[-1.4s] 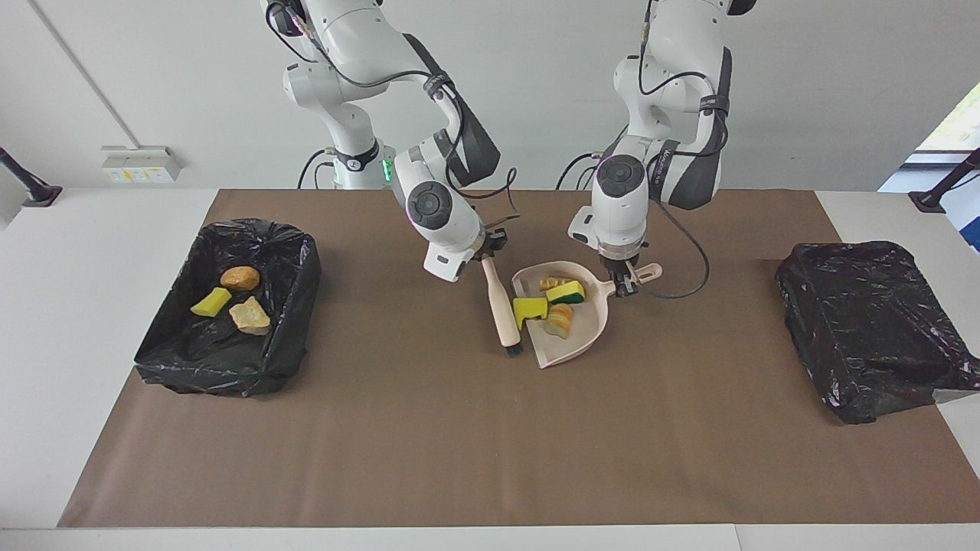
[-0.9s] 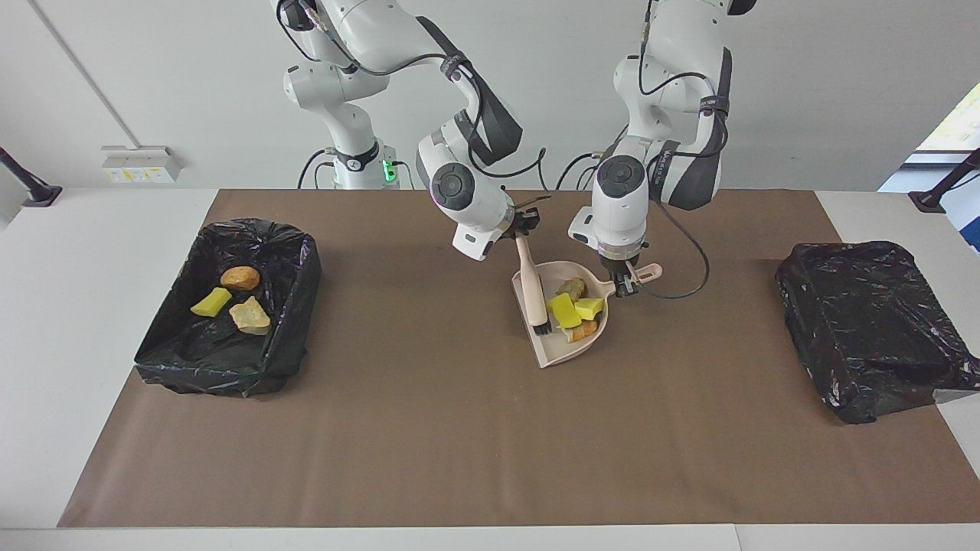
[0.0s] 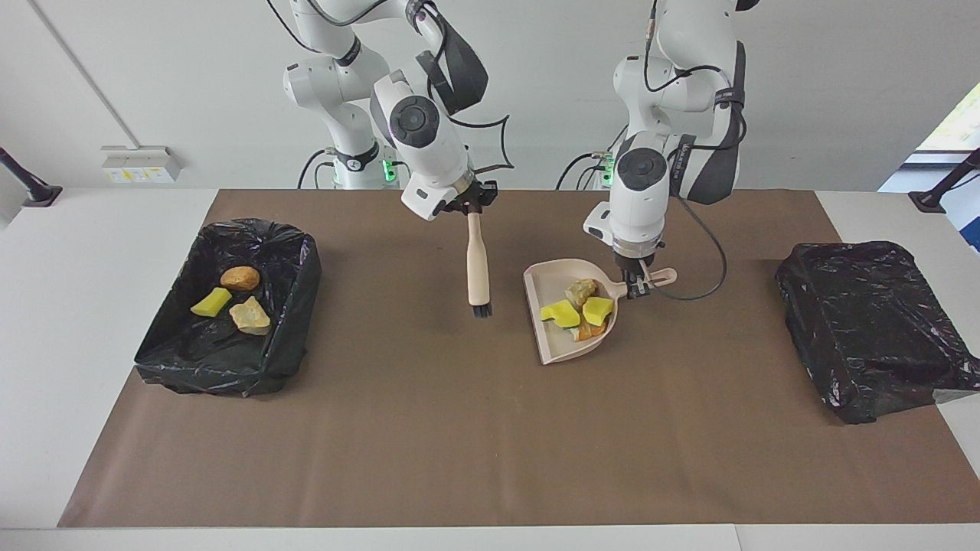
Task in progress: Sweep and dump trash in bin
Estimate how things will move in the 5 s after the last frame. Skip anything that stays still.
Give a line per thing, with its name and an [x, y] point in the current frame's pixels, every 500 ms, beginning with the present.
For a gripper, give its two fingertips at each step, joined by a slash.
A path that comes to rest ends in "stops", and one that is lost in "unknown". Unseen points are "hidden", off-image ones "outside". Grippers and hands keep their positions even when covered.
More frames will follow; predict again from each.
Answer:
wooden-handled brush: [478, 263] [469, 249] [499, 224] [507, 230] stops
pale pink dustpan: [576, 308] [649, 262] [747, 252] [839, 264] [910, 278] [937, 288] [953, 284] [938, 282] [870, 298] [759, 331] [660, 357]
notched yellow sponge: [560, 314] [634, 266] [741, 254] [835, 266] [900, 283] [888, 300] [851, 308] [851, 306] hidden [851, 306] [851, 306]
yellow-green sponge block: [597, 309] [678, 266] [789, 249] [885, 261] [951, 277] [934, 295] [886, 317] [880, 328] hidden [880, 328] [880, 328]
beige food scrap: [580, 291] [655, 246] [751, 234] [843, 246] [914, 260] [910, 274] [873, 287] [877, 291] hidden [879, 291] [879, 291]
orange bread piece: [588, 329] [661, 286] [770, 274] [864, 285] [934, 299] [929, 315] [893, 329] [896, 331] hidden [896, 331] [896, 331]
robot's left gripper: [626, 286]/[630, 298] [708, 244]/[714, 257] [807, 220]/[818, 231] [900, 228]/[915, 239] outside outside outside outside [954, 261]/[965, 275] [822, 284]/[836, 296] [664, 304]/[679, 311]
robot's right gripper: [468, 212]/[479, 210] [469, 199]/[480, 199] [499, 175]/[509, 175] [498, 194]/[509, 194] [500, 198]/[510, 197] [499, 201]/[509, 201] [490, 205]/[524, 202] [475, 215]/[514, 213] [396, 222]/[442, 224] [270, 229]/[321, 231] [217, 179]/[273, 183]

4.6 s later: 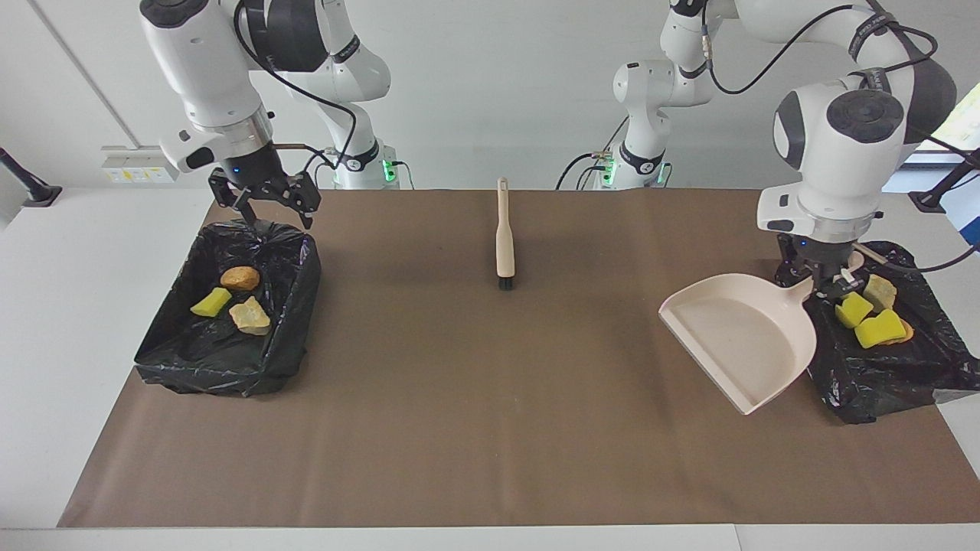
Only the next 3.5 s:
pale pink dustpan: [744, 335] [646, 361] [573, 380] [541, 392] [523, 396] stops
robot's left gripper: [801, 286]/[815, 298] [649, 305]/[665, 311] [574, 313]/[590, 316] [532, 333]/[547, 334] [515, 334]/[530, 335] [513, 330]/[557, 332] [596, 283]/[647, 285] [688, 201]/[743, 206]
robot's right gripper: [255, 222]/[307, 225] [219, 180]/[274, 183] stops

